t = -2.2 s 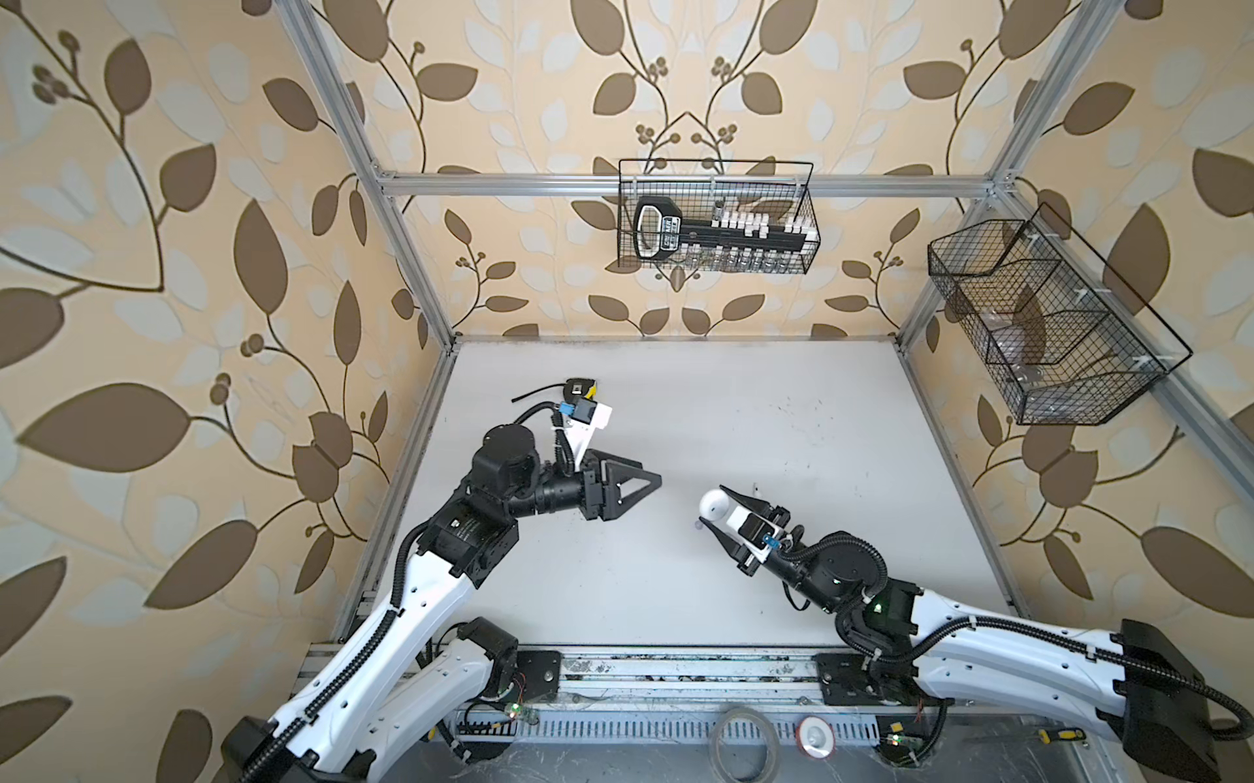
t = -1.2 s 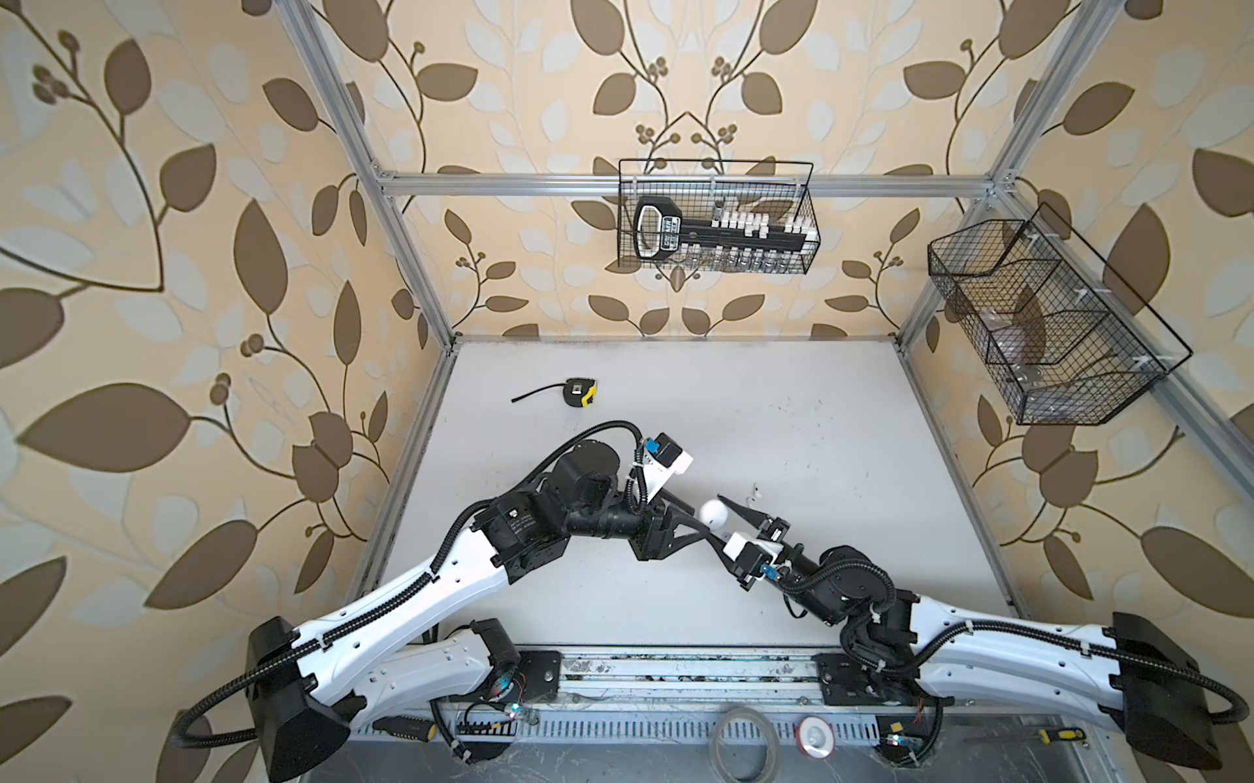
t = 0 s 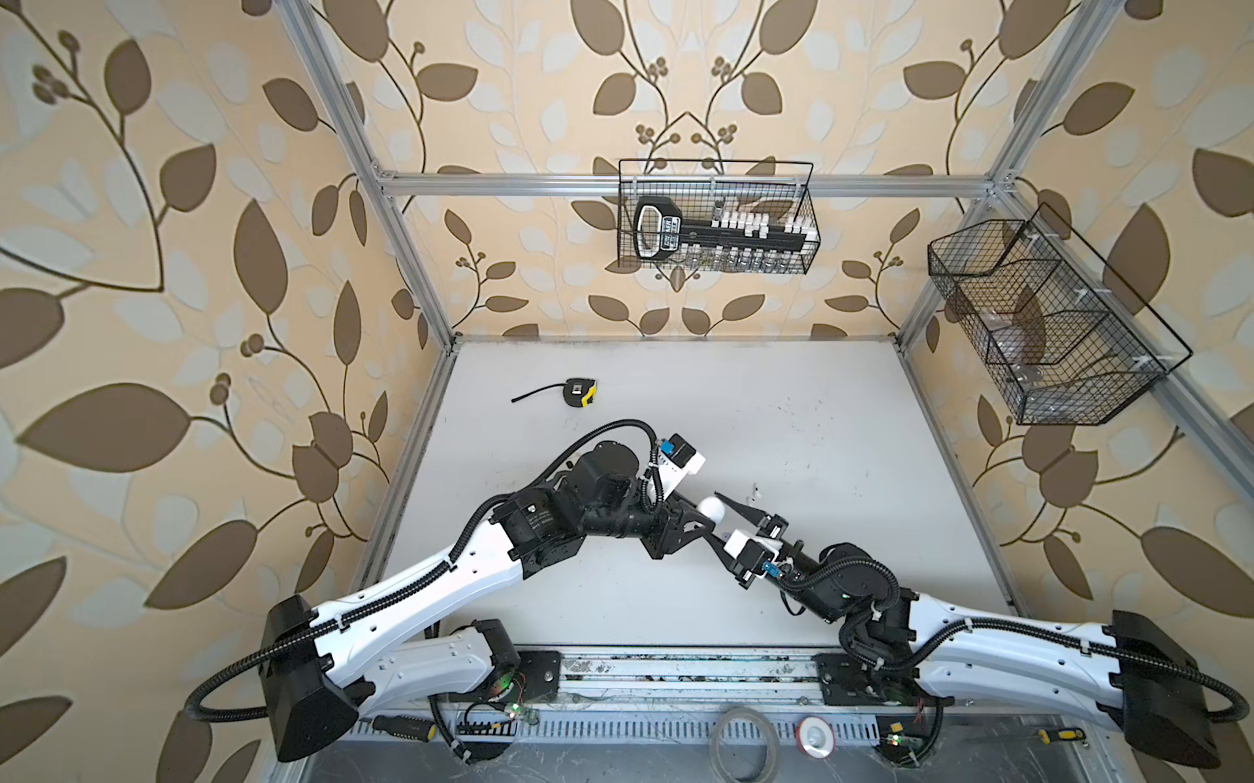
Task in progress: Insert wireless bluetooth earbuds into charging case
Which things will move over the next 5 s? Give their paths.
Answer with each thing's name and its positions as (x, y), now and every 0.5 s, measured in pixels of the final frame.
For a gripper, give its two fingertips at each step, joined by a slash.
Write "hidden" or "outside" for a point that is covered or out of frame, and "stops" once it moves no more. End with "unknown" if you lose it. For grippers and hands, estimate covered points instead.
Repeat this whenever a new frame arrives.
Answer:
white round charging case: (709, 511) (709, 511) (702, 515) (678, 550) (678, 554) (679, 554) (672, 531) (655, 488) (647, 473) (649, 484) (650, 494)
robot's left gripper: (704, 515)/(714, 528) (707, 514)/(717, 525) (704, 513)/(710, 523) (675, 549)/(678, 563) (680, 554)/(682, 568) (680, 552)/(682, 566) (676, 543)/(680, 557) (655, 489)/(662, 498) (645, 496)/(653, 506) stops
robot's right gripper: (698, 525)/(713, 500) (697, 525)/(713, 500) (700, 536)/(723, 497) (700, 562)/(715, 525) (691, 565)/(702, 531) (691, 548)/(701, 523) (721, 488)/(744, 467) (796, 459)/(818, 457) (778, 446)/(800, 447) (756, 473)/(777, 475) (747, 478)/(763, 477)

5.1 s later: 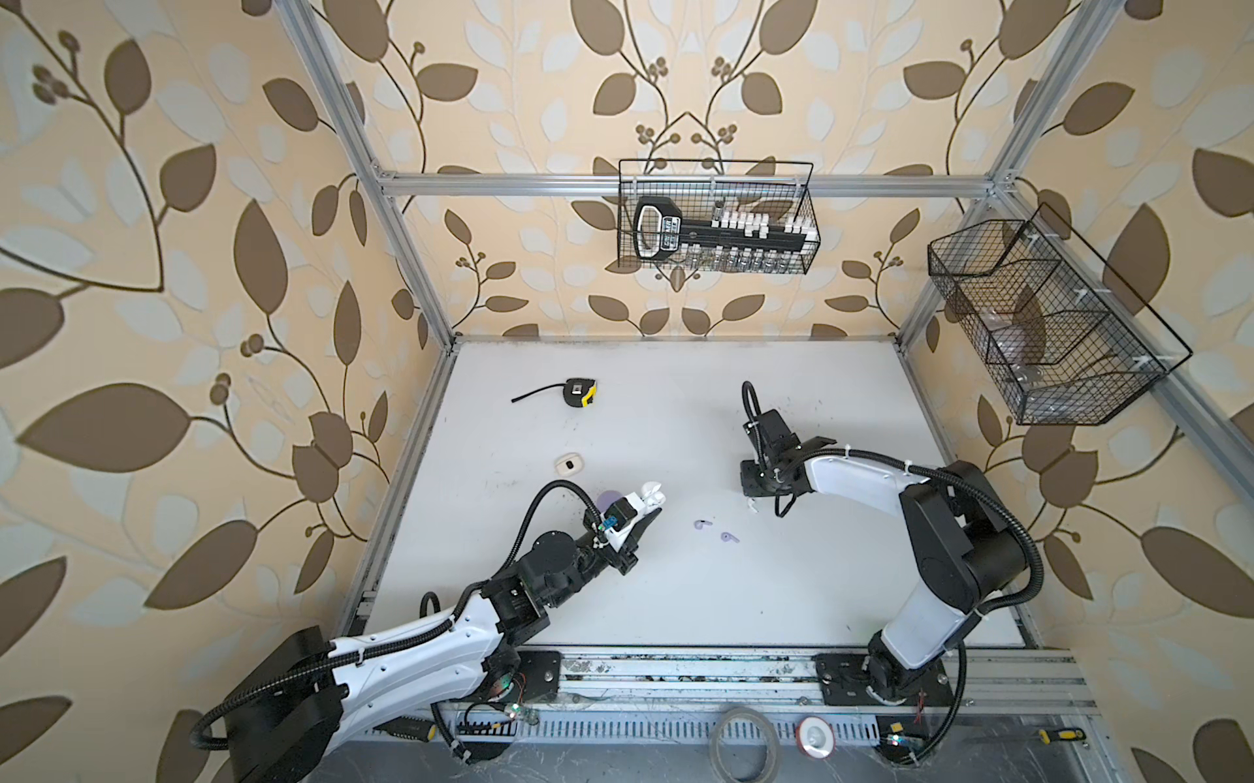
white earbud: (752, 505) (752, 505) (752, 505) hidden hidden hidden hidden hidden hidden hidden (741, 470)
robot's right gripper: (749, 482)/(763, 482) (760, 485)/(773, 485) (760, 492)/(776, 491) (763, 486)/(780, 485) (752, 497)/(768, 496) (749, 499)/(764, 497) (744, 498)/(756, 497) (746, 498)/(754, 497) (751, 495)/(756, 494) (768, 460)/(773, 460) (739, 473)/(744, 473)

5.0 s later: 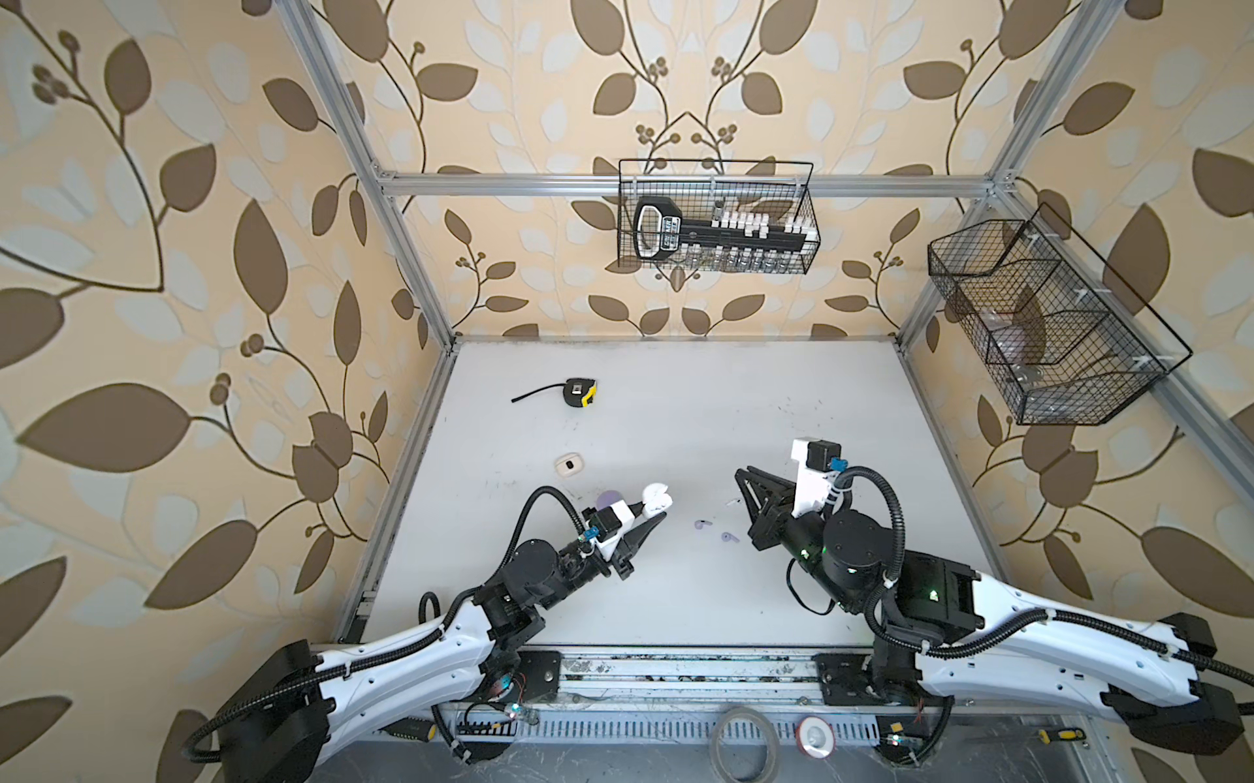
white earbud: (741, 470) (719, 469) (688, 487) (667, 502) (658, 507) hidden hidden hidden hidden hidden hidden
robot's right gripper: (739, 473)/(744, 473) (720, 469)/(725, 468) (687, 487)/(692, 486) (659, 509)/(664, 507) (655, 511)/(660, 508) (653, 511)/(658, 509) (648, 517)/(658, 513) (664, 512)/(681, 504) (737, 475)/(756, 475) (743, 510)/(746, 509) (745, 518)/(746, 518)

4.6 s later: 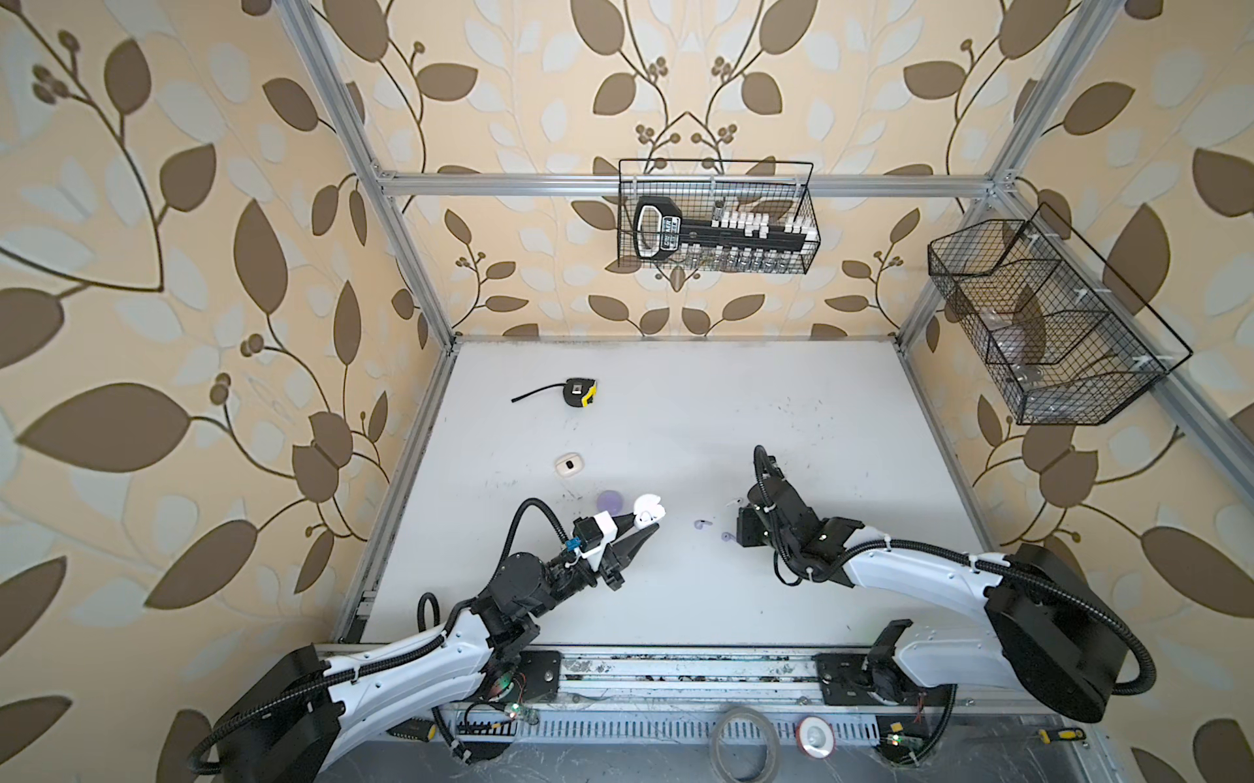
robot's right gripper: (743, 512)/(744, 512) (745, 512)/(745, 512) (734, 495)/(734, 495) (734, 464)/(753, 462) (714, 487)/(736, 476) (718, 491)/(737, 483) (718, 494)/(733, 488) (721, 497)/(731, 493) (722, 494)/(727, 492) (729, 480)/(734, 479) (721, 472)/(725, 471)

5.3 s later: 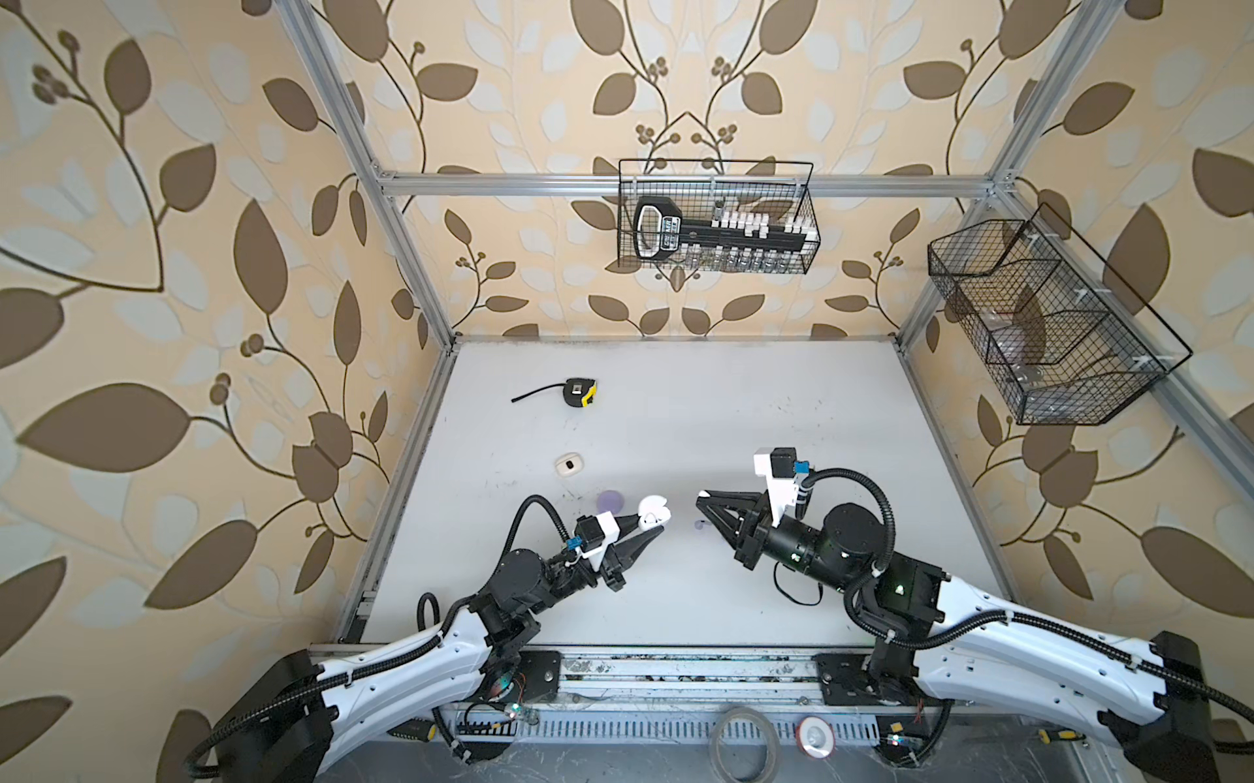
white round charging case: (652, 511) (654, 513) (654, 513) (652, 513) (652, 513) (652, 513) (652, 514) (652, 515) (652, 515) (655, 518) (672, 531)
white earbud: (703, 495) (678, 497) (673, 500) (665, 508) (666, 505) (662, 505) (664, 510) (665, 513) (664, 513) hidden hidden
robot's left gripper: (655, 515)/(661, 526) (656, 516)/(662, 529) (656, 517)/(662, 529) (656, 517)/(661, 529) (655, 516)/(661, 529) (655, 517)/(661, 529) (655, 517)/(661, 530) (654, 518)/(660, 530) (653, 517)/(659, 529) (653, 517)/(659, 530) (676, 533)/(680, 547)
robot's right gripper: (699, 500)/(702, 497) (673, 503)/(677, 499) (671, 508)/(675, 503) (659, 517)/(663, 513) (662, 511)/(666, 507) (658, 511)/(661, 507) (661, 518)/(663, 515) (662, 521)/(668, 514) (665, 524)/(675, 515) (679, 521)/(691, 511) (688, 493)/(696, 488)

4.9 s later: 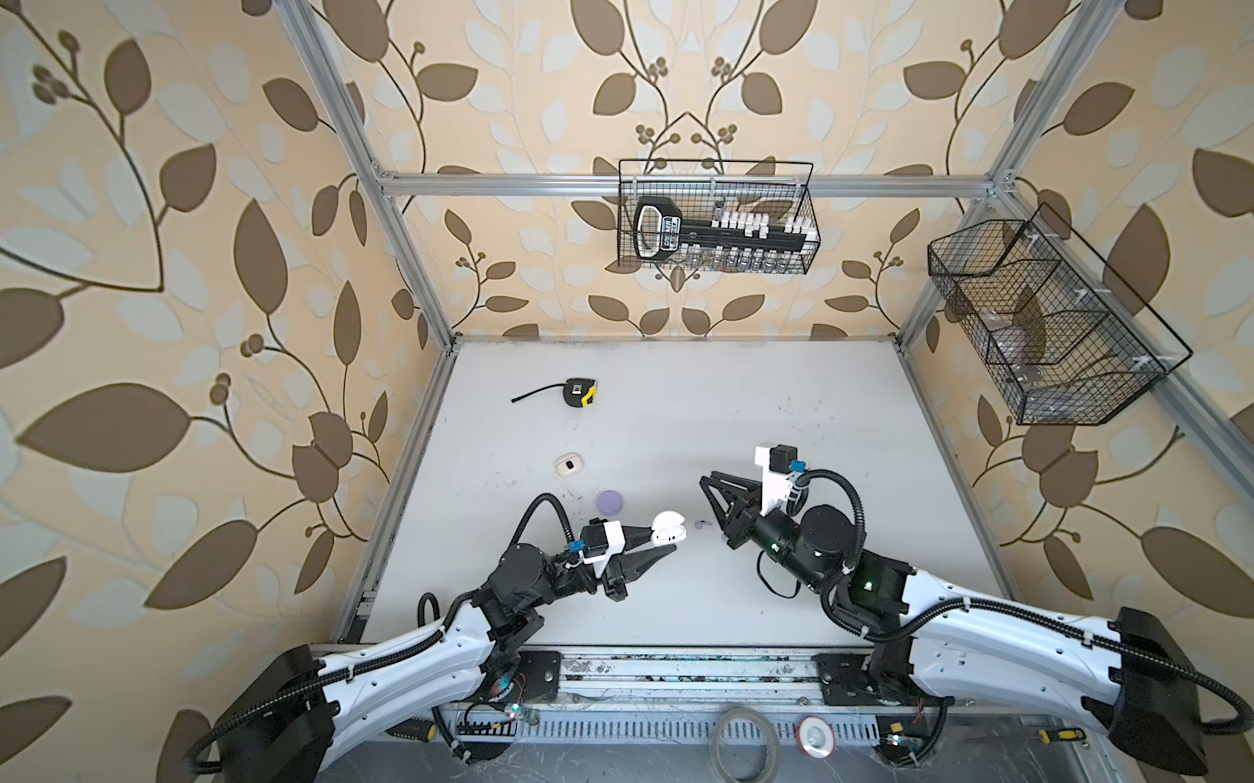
white round charging case: (668, 529) (682, 538) (680, 542) (683, 539) (681, 524) (659, 461) hidden hidden hidden hidden hidden
robot's left gripper: (670, 531)/(674, 545) (684, 540)/(686, 554) (687, 537)/(689, 551) (689, 536)/(692, 550) (690, 530)/(694, 543) (651, 461)/(659, 464) (654, 468)/(661, 466) (647, 463)/(654, 460) (632, 471)/(655, 461) (527, 460)/(567, 438) (475, 513)/(503, 469)
robot's right gripper: (701, 481)/(710, 477) (677, 510)/(684, 502) (681, 524)/(686, 513) (685, 534)/(688, 522) (698, 532)/(702, 519) (739, 490)/(748, 484) (741, 494)/(752, 489) (736, 498)/(750, 492) (733, 499)/(749, 493) (704, 513)/(725, 497) (619, 486)/(640, 473)

